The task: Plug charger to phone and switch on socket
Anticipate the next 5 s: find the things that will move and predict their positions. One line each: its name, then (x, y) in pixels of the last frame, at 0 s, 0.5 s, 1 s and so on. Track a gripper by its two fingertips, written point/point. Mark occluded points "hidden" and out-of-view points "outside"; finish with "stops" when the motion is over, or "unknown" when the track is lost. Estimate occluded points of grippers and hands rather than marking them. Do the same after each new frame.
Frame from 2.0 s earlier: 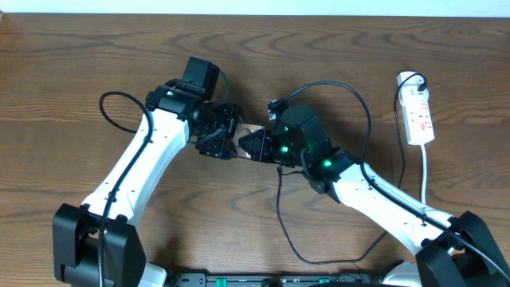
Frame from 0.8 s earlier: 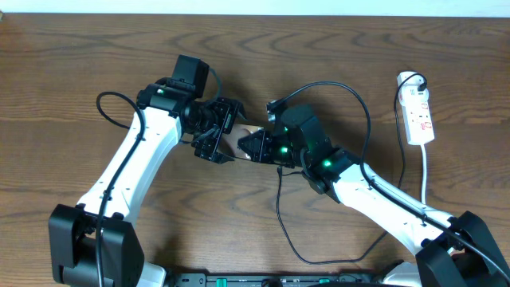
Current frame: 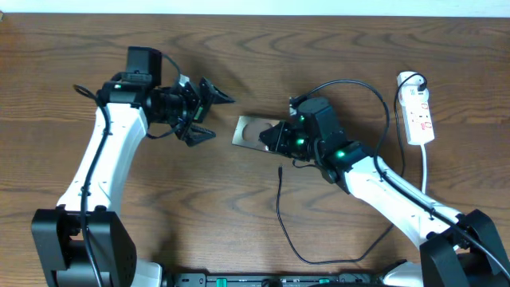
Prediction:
Galaxy smartphone: (269, 137) (276, 122) (272, 111) (265, 106) (248, 101) (237, 108) (230, 116) stops
robot's left gripper: (215, 128)/(232, 99) (205, 113)/(216, 87) (211, 113)/(214, 92) (217, 114)/(213, 88) (220, 112)/(214, 83) (219, 110)/(212, 80) (220, 107)/(214, 82) (222, 104)/(218, 86) (222, 101)/(220, 91) stops
robot's right gripper: (263, 135)/(263, 135) (270, 119)/(270, 119) (269, 111)/(270, 111) (261, 99)/(261, 100) (248, 102)/(248, 102) (238, 109)/(238, 109) (231, 116)/(231, 117) stops

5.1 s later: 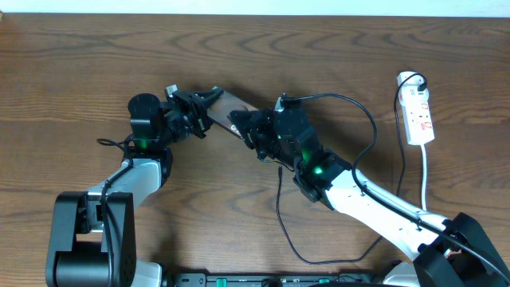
Galaxy smartphone: (233, 114) (233, 113) (231, 109) (231, 109) (231, 109) (231, 109) (231, 108) (229, 108) (199, 108) (173, 129) (174, 138)
robot's left gripper: (222, 99)/(221, 93) (223, 98)/(221, 92) (223, 93)/(221, 87) (223, 92)/(221, 86) (223, 92)/(221, 86) (223, 90)/(222, 89) (223, 91)/(222, 90) (223, 90)/(222, 89) (189, 92)/(188, 91) (165, 107)/(165, 106) (171, 116)/(171, 117)
robot's right gripper: (232, 116)/(233, 116) (232, 115)/(233, 116) (231, 112)/(231, 113) (231, 112)/(231, 112) (231, 112)/(231, 113) (231, 111)/(231, 112) (231, 111)/(231, 112) (227, 98)/(236, 129) (231, 95)/(243, 123) (229, 95)/(252, 102) (250, 118)/(278, 115)

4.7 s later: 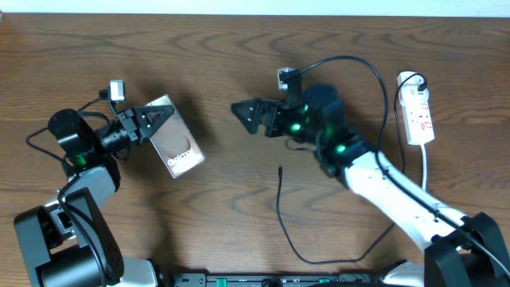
robot's right gripper: (234, 107)/(259, 107) (261, 120)/(292, 118) (261, 155)/(294, 158) (264, 163)/(286, 167) (262, 168)/(285, 170) (268, 173)/(288, 176) (269, 177)/(286, 179) stops

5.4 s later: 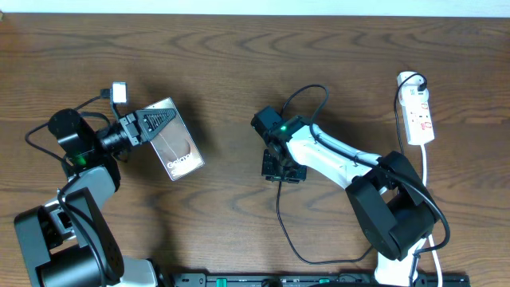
black charger cable: (352, 195) (352, 195) (352, 195) (352, 195) (351, 195) (351, 189) (342, 178) (334, 175) (328, 177) (330, 180) (344, 185)
robot's right gripper: (273, 178)/(285, 179) (275, 178)/(283, 179) (277, 178)/(281, 178) (279, 178)/(279, 178) (279, 178)/(279, 178) (279, 168)/(279, 168) (251, 142)/(251, 142) (234, 151)/(234, 151) (216, 168)/(216, 168) (220, 162)/(220, 162) (270, 169)/(270, 169)

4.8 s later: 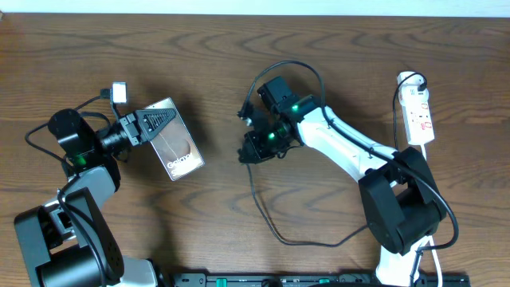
black charger cable: (337, 181) (355, 192) (355, 202) (355, 204) (354, 206) (338, 191) (328, 189) (321, 188) (320, 187) (318, 186) (316, 183)
robot's right gripper: (244, 160)/(244, 160) (284, 176)/(284, 176) (279, 191)/(279, 191) (281, 198)/(281, 198) (278, 204)/(278, 204) (242, 182)/(242, 182) (220, 187)/(220, 187) (208, 192)/(208, 192) (208, 192)/(208, 192) (206, 189)/(206, 189) (202, 184)/(202, 184)

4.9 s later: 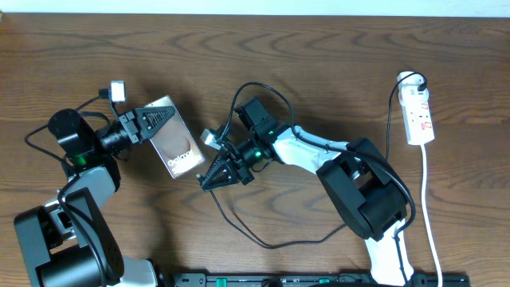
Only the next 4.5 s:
Galaxy smartphone: (173, 136) (172, 132) (172, 132) (172, 133) (172, 133) (172, 133) (171, 132) (169, 129) (167, 126) (166, 125)
black charger cable: (317, 184) (313, 179) (312, 179) (312, 179) (312, 179) (312, 179) (311, 178) (310, 177) stops
robot's left gripper: (170, 114)/(170, 114) (168, 110)/(168, 110) (168, 110)/(168, 110) (168, 110)/(168, 110) (169, 111)/(169, 111) (169, 110)/(169, 110) (168, 109)/(169, 109) (167, 107)/(167, 107) (165, 105)/(165, 105) (164, 103)/(164, 103)
robot's right gripper: (203, 186)/(203, 186) (198, 178)/(198, 178) (197, 177)/(197, 177) (197, 177)/(197, 177) (197, 177)/(197, 177) (196, 176)/(196, 176) (195, 175)/(195, 175) (193, 173)/(193, 173) (190, 169)/(190, 169) (189, 167)/(189, 167)

